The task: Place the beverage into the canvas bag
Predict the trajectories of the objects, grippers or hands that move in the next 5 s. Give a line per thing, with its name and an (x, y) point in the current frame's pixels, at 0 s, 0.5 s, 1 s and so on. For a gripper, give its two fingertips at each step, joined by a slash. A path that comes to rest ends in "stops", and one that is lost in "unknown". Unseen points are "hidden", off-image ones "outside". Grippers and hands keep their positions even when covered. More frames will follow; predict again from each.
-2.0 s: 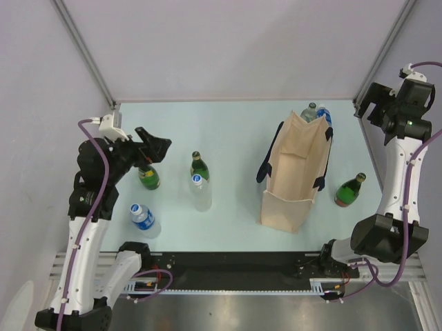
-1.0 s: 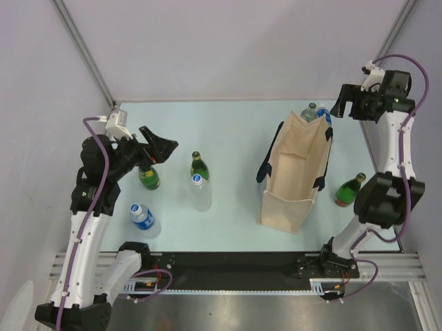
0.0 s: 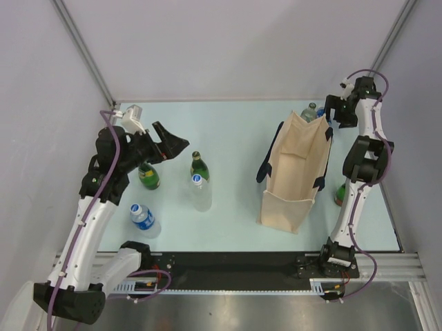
blue-label water bottle: (321, 121) hidden (320, 121) (337, 111) (341, 85) (318, 88) (286, 120) (284, 122) (284, 121) (287, 117) (294, 128)
robot's left gripper: (170, 147)/(188, 142) (173, 145)/(190, 140) (179, 142)/(197, 138) (193, 131)/(211, 127) (212, 111)/(228, 109) (236, 77)/(252, 79) (264, 84)/(277, 90) (266, 93)/(277, 96) (272, 94)/(277, 95) (282, 88)/(287, 89) (294, 102)/(300, 105)
robot's right gripper: (321, 124)/(339, 127) (314, 130)/(331, 132) (318, 131)/(328, 133) (331, 116)/(340, 120) (337, 88)/(345, 92) (306, 111)/(312, 103) (283, 137)/(287, 126) (281, 137)/(286, 125) (281, 136)/(286, 123) (285, 126)/(299, 108) (313, 118)/(332, 102)

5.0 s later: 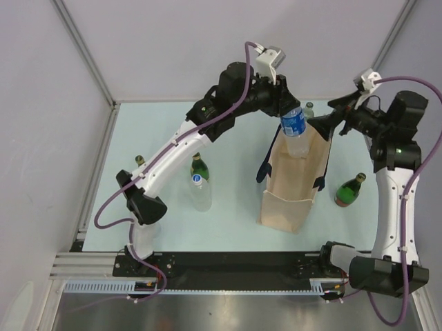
blue-label water bottle: (294, 127) (294, 134) (293, 141) (291, 148) stops
robot's left gripper: (293, 99)/(300, 102) (300, 113)/(307, 118) (305, 122)/(310, 128) (302, 130)/(307, 135) (299, 119)/(314, 131) (294, 97)/(315, 111) (270, 114)/(291, 125) (250, 126)/(272, 131) (248, 130)/(271, 133) (263, 122)/(286, 128) (272, 129)/(279, 132)
robot's right gripper: (308, 119)/(327, 103) (323, 119)/(343, 106) (328, 117)/(348, 107) (327, 119)/(346, 110) (327, 118)/(345, 111) (333, 109)/(351, 106) (336, 104)/(352, 109) (325, 112)/(341, 118) (320, 102)/(333, 107) (312, 100)/(326, 102) (314, 99)/(329, 99)

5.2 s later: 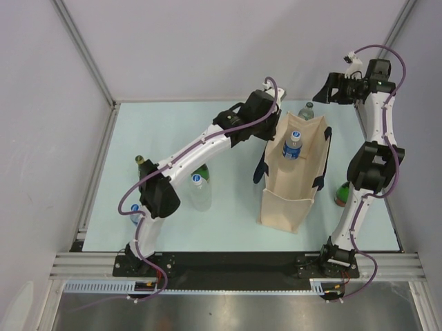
clear glass bottle: (305, 117) (305, 117) (305, 117) (305, 117) (305, 117) (305, 117) (305, 117) (313, 113) (322, 108) (327, 99) (319, 111)
canvas bag: (293, 172) (286, 171) (284, 171) (283, 171) (283, 171) (284, 171) (285, 171) (288, 171) (292, 172) stops
robot's left gripper: (274, 133)/(274, 133) (258, 134)/(258, 134) (257, 133)/(257, 133) (255, 134)/(255, 134) (256, 134)/(256, 134) (257, 134)/(257, 134) (257, 134)/(257, 134) (248, 121)/(265, 124) (234, 120)/(254, 125) (213, 129)/(234, 133) (204, 132)/(226, 137)
robot's right gripper: (314, 100)/(329, 100) (314, 100)/(330, 100) (306, 102)/(322, 100) (303, 109)/(318, 106) (300, 111)/(311, 108) (300, 109)/(311, 106) (302, 106)/(307, 105) (308, 106)/(313, 104) (322, 92)/(329, 90) (327, 82)/(334, 79) (319, 75)/(327, 70)

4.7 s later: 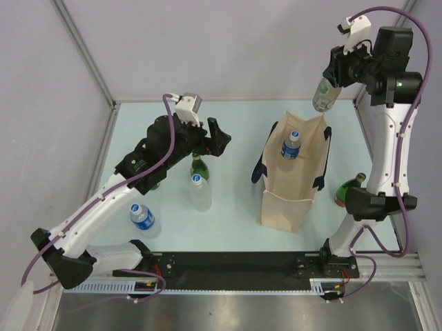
clear glass bottle: (327, 93) (312, 130) (306, 147) (304, 157) (304, 162) (305, 160) (304, 160) (304, 162) stops
robot's left gripper: (207, 131)/(229, 136) (199, 134)/(222, 138) (197, 140)/(220, 144) (192, 142)/(216, 145) stops
robot's right gripper: (325, 73)/(332, 69) (307, 102)/(314, 97) (291, 147)/(296, 143) (293, 155)/(298, 151) (302, 147)/(308, 144) (305, 142)/(311, 140) (304, 146)/(309, 143) (302, 149)/(311, 144) (301, 149)/(311, 143) (305, 148)/(315, 139) (305, 160)/(314, 151)

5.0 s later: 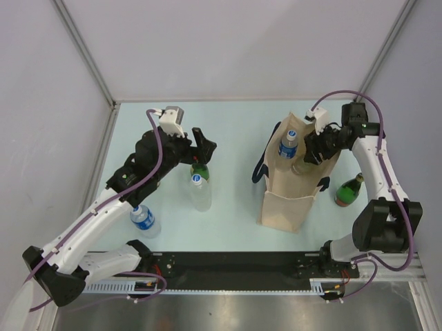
robot's left gripper: (192, 141)/(215, 143) (191, 140)/(213, 143) (190, 140)/(213, 142) (190, 140)/(213, 142) (190, 139)/(213, 142) (190, 139)/(213, 142) (191, 139)/(213, 142) (190, 141)/(212, 143) (186, 152)/(209, 154) (183, 159)/(206, 161) (185, 153)/(208, 155)
robot's right gripper: (305, 160)/(314, 151) (308, 160)/(313, 155) (307, 155)/(311, 150) (304, 149)/(308, 144) (303, 145)/(307, 141) (301, 143)/(305, 138) (302, 147)/(310, 138) (301, 140)/(312, 129) (295, 136)/(306, 124) (293, 138)/(302, 126) (347, 133)/(364, 129)

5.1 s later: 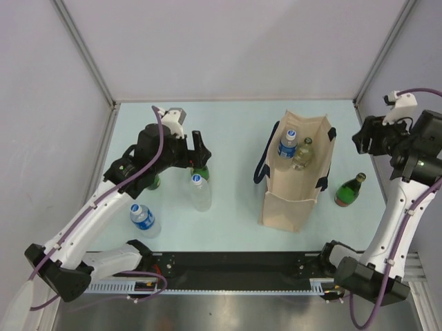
green glass bottle: (349, 191) (349, 191) (349, 191) (349, 191) (350, 188) (350, 152) (345, 113) (316, 126) (290, 154) (286, 161) (283, 166)
robot's left gripper: (187, 151)/(210, 153) (198, 146)/(220, 149) (197, 146)/(219, 150) (197, 147)/(219, 150) (198, 147)/(220, 150) (197, 146)/(219, 150) (196, 148)/(218, 153) (194, 151)/(216, 155) (187, 151)/(210, 155) (181, 152)/(204, 153) (181, 154)/(204, 155)
robot's right gripper: (354, 137)/(372, 135) (363, 177)/(380, 177) (350, 178)/(365, 176) (350, 181)/(361, 179) (353, 179)/(360, 178) (376, 138)/(385, 135) (354, 103)/(363, 98) (319, 116)/(326, 111) (294, 143)/(298, 138) (281, 156)/(284, 150) (280, 160)/(284, 155)

